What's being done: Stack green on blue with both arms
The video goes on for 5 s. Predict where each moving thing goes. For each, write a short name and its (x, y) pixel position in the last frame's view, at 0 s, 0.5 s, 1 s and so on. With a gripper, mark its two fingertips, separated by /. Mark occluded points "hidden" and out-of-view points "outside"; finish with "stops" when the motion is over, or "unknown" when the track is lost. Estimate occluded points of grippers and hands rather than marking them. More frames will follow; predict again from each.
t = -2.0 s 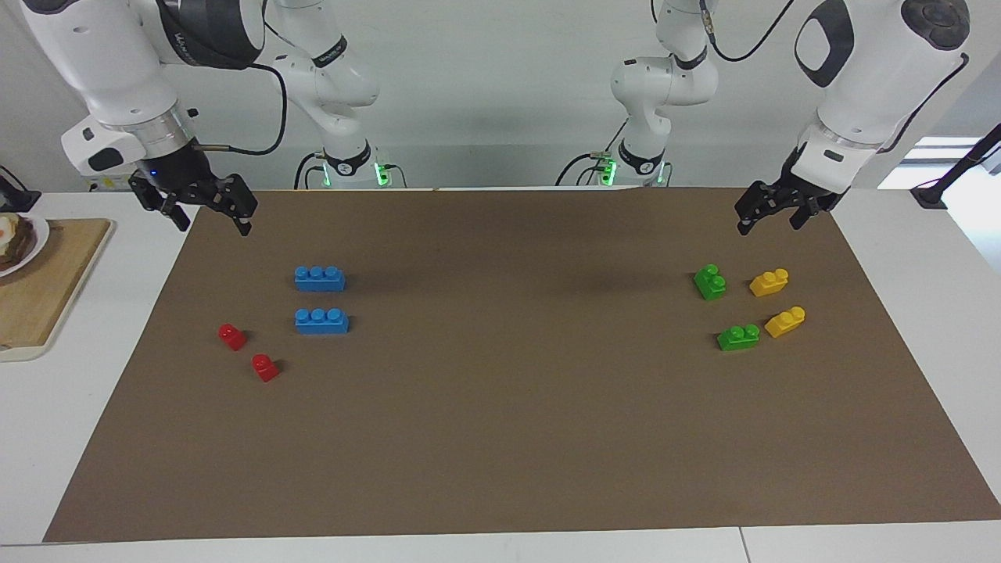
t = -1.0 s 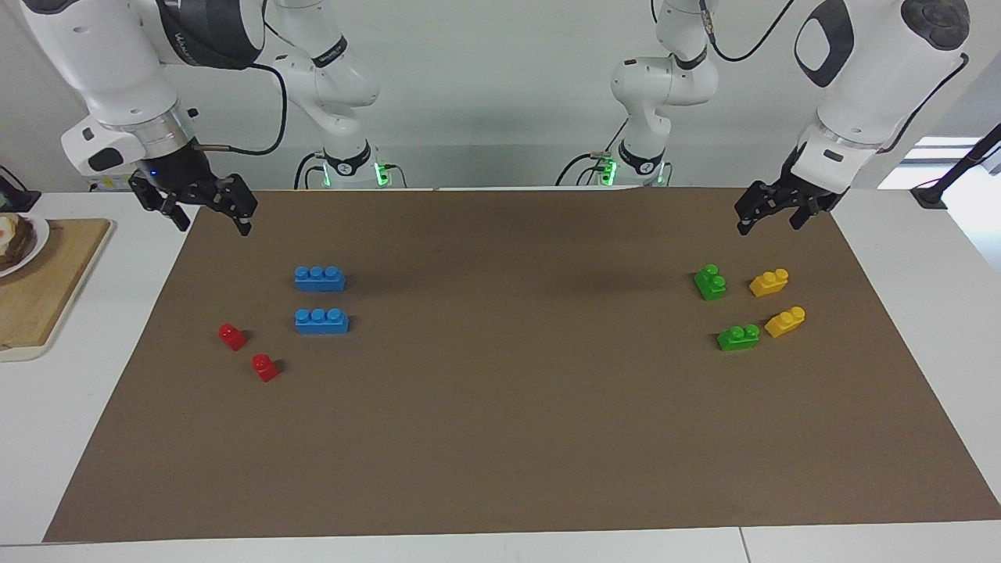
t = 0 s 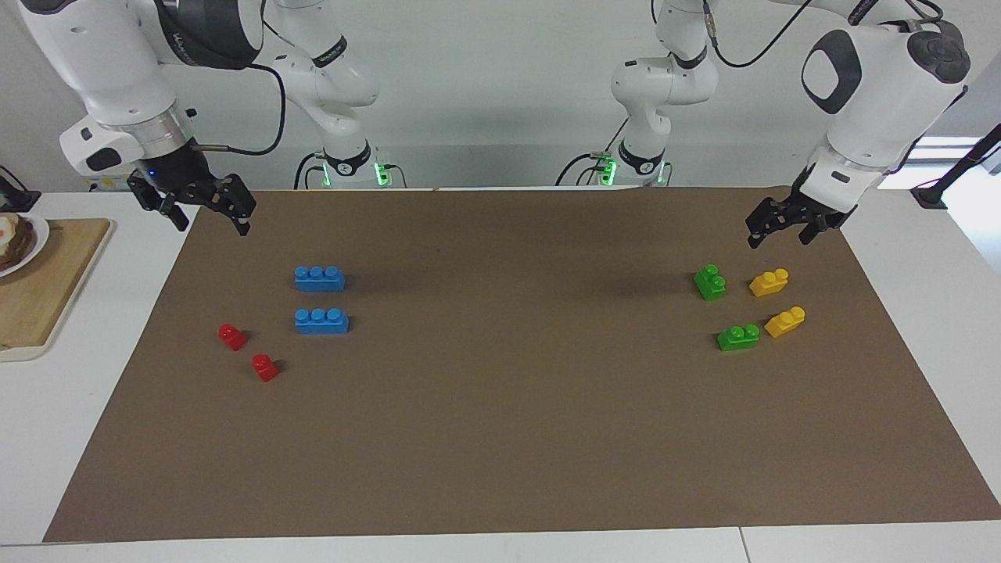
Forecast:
robot's left gripper: (757, 244)/(803, 239) (753, 242)/(799, 237) (743, 242)/(786, 239) (723, 248)/(764, 245) (716, 252)/(756, 249) (707, 264)/(745, 260) (703, 273)/(740, 268) (698, 282)/(734, 277) (690, 284)/(726, 279) (695, 286)/(716, 282) (710, 284)/(724, 282)
robot's right gripper: (186, 227)/(243, 231) (184, 227)/(241, 232) (204, 222)/(240, 246) (243, 240)/(248, 279) (269, 271)/(263, 313) (282, 285)/(274, 325) (295, 294)/(290, 332) (301, 298)/(296, 335) (306, 304)/(301, 341) (312, 310)/(310, 337) (314, 321)/(313, 335)

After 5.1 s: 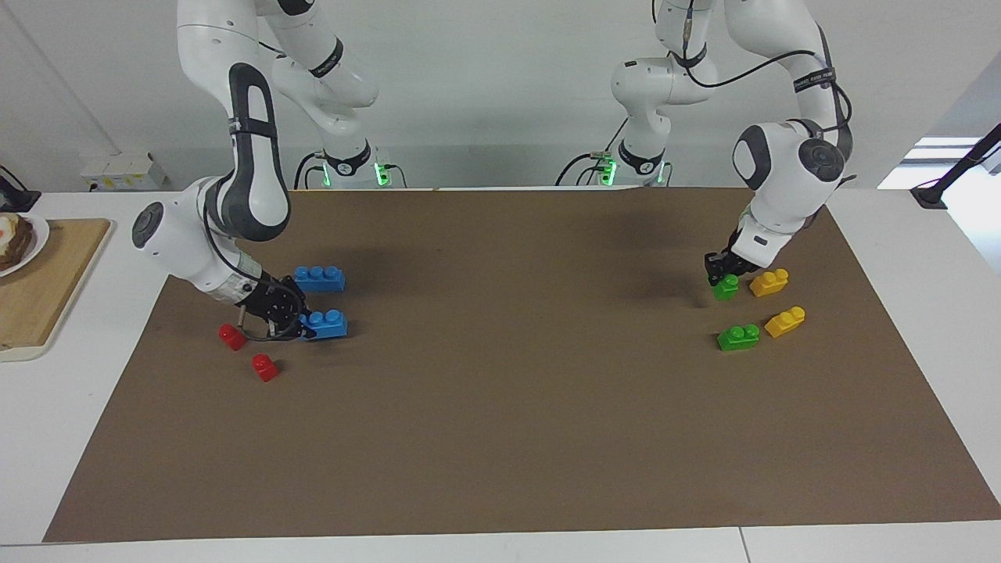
long blue brick: (321, 325) (389, 321) (509, 303) (530, 301) (534, 313) stops
green brick: (724, 283) (723, 283) (713, 282) (700, 283) (680, 285) (638, 285) (612, 288) (573, 290) (547, 298) (543, 304) (543, 307)
robot's left gripper: (715, 283)/(729, 281) (712, 284)/(726, 281) (700, 281)/(714, 277) (692, 286)/(704, 280) (668, 290)/(678, 282) (632, 293)/(637, 282) (609, 297)/(611, 284) (571, 300)/(569, 286) (544, 310)/(542, 296) stops
robot's right gripper: (315, 322)/(313, 336) (380, 317)/(379, 333) (507, 297)/(507, 310) (524, 300)/(525, 313) (528, 308)/(527, 321) stops

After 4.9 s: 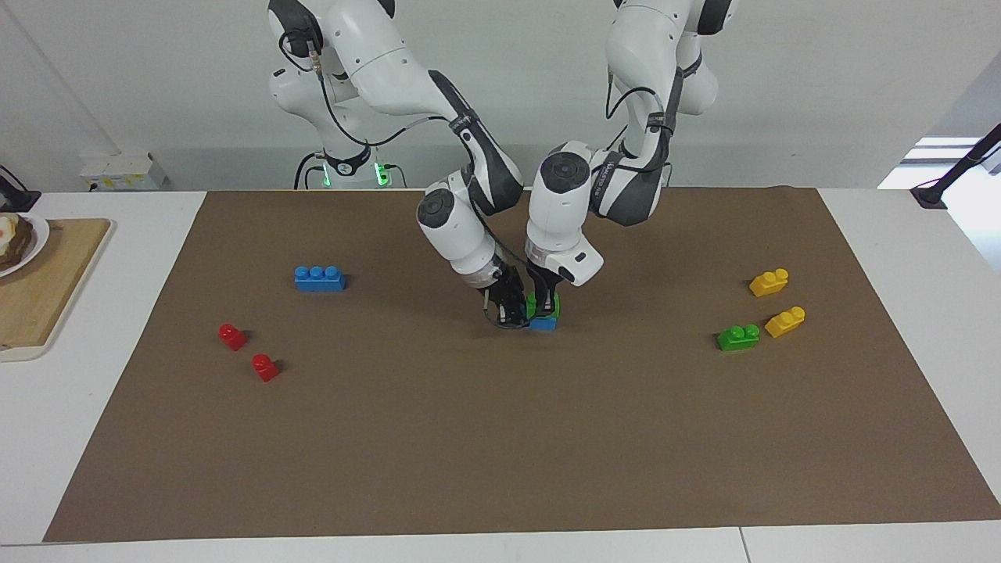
robot's left gripper: (541, 316)/(540, 302) (540, 315)/(540, 302) (540, 317)/(540, 304) (569, 316)/(578, 282) (646, 293)/(662, 260) (708, 262)/(741, 242) (720, 243)/(761, 232) (717, 241)/(759, 231) (716, 244)/(759, 238) (726, 234)/(771, 229) (733, 233)/(778, 228)
robot's right gripper: (527, 313)/(526, 326) (528, 312)/(527, 325) (528, 312)/(527, 325) (527, 312)/(526, 327) (524, 307)/(520, 336) (495, 302)/(486, 340) (401, 293)/(414, 324) (285, 273)/(323, 283) (241, 223)/(293, 225) (229, 220)/(283, 222) (217, 219)/(271, 224)

